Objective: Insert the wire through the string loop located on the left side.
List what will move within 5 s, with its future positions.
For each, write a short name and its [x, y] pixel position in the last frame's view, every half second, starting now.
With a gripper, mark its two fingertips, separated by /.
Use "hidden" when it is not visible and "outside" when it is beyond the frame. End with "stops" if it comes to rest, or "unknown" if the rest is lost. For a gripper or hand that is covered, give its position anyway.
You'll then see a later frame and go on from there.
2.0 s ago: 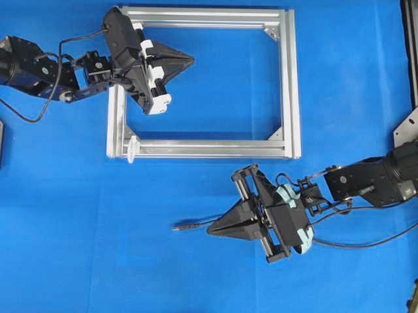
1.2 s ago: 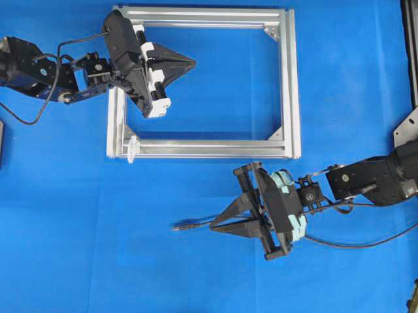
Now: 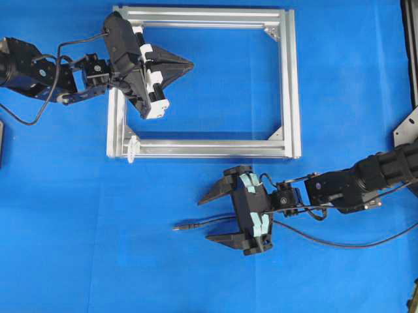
black wire with plug: [297, 234] [297, 234] [297, 234] [296, 228] [295, 223] [295, 222] [295, 222] [295, 222] [295, 209] [295, 192] [293, 178]
robot's right gripper: [207, 245]/[200, 203] [207, 243]/[200, 204] [204, 231]/[202, 217] [203, 225]/[203, 224] [205, 224]/[205, 223] [206, 224]/[206, 223] [206, 224]/[206, 223] [207, 224]/[206, 223] [207, 222]/[206, 221] [203, 165]/[203, 164] [204, 154]/[204, 153]

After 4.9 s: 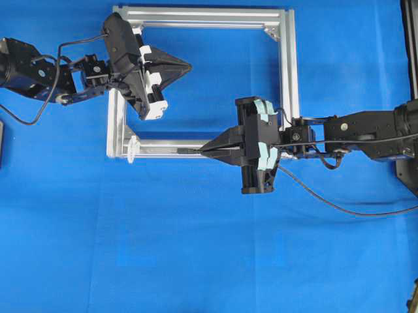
black wire with plug: [295, 178] [286, 176] [276, 175] [274, 180] [274, 181] [274, 181] [274, 181] [274, 181] [267, 181] [259, 183] [257, 184]
robot's left gripper: [191, 66]/[192, 68] [191, 65]/[192, 68] [191, 66]/[192, 68] [191, 65]/[192, 68] [191, 66]/[191, 68] [191, 66]/[192, 68] [191, 65]/[192, 68] [191, 66]/[192, 68] [191, 66]/[191, 68] [191, 65]/[191, 68] [172, 68]/[172, 70]
robot's right gripper: [204, 154]/[204, 153] [188, 156]/[188, 155] [168, 154]/[168, 153] [168, 153]/[168, 152] [168, 153]/[168, 152] [168, 153]/[168, 152] [168, 154]/[168, 153] [168, 153]/[168, 152] [150, 153]/[150, 152] [132, 153]/[132, 152] [133, 153]/[133, 152]

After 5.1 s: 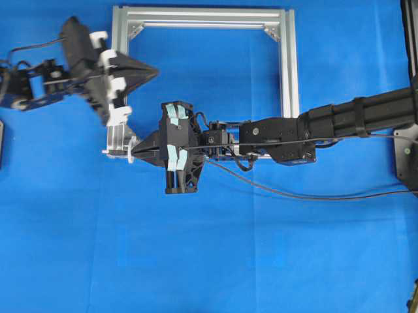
robot's left gripper: [153, 71]/[154, 73] [103, 79]/[104, 81] [106, 111]/[106, 114] [104, 145]/[104, 148] [107, 126]/[102, 171] [118, 134]/[114, 177] [125, 137]/[121, 178] [125, 138]/[121, 178] [123, 154]/[123, 161] stops
robot's right gripper: [133, 153]/[133, 152] [133, 153]/[133, 152] [133, 153]/[133, 152] [133, 153]/[133, 152] [133, 153]/[133, 152] [133, 152]/[133, 151] [133, 152]/[133, 151] [133, 152]/[133, 151] [133, 152]/[133, 152] [134, 153]/[134, 152] [135, 174]/[139, 132]

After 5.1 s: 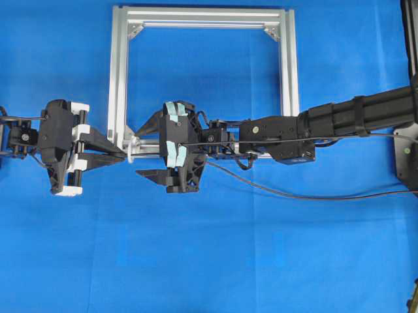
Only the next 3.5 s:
black wire with plug: [257, 185] [247, 187] [233, 187] [223, 186] [221, 186] [223, 186] [225, 185] [228, 185]
robot's left gripper: [123, 155]/[122, 161] [103, 153]/[103, 159] [64, 147]/[63, 154] [44, 145]/[42, 151] [44, 145]/[42, 152] [48, 126]/[38, 171] [48, 126]/[38, 171] [47, 122]/[37, 168]
robot's right gripper: [135, 173]/[139, 132] [139, 174]/[143, 133] [139, 173]/[143, 132] [139, 174]/[143, 133] [139, 173]/[143, 132] [139, 174]/[143, 133] [132, 166]/[136, 121] [130, 158]/[135, 110]

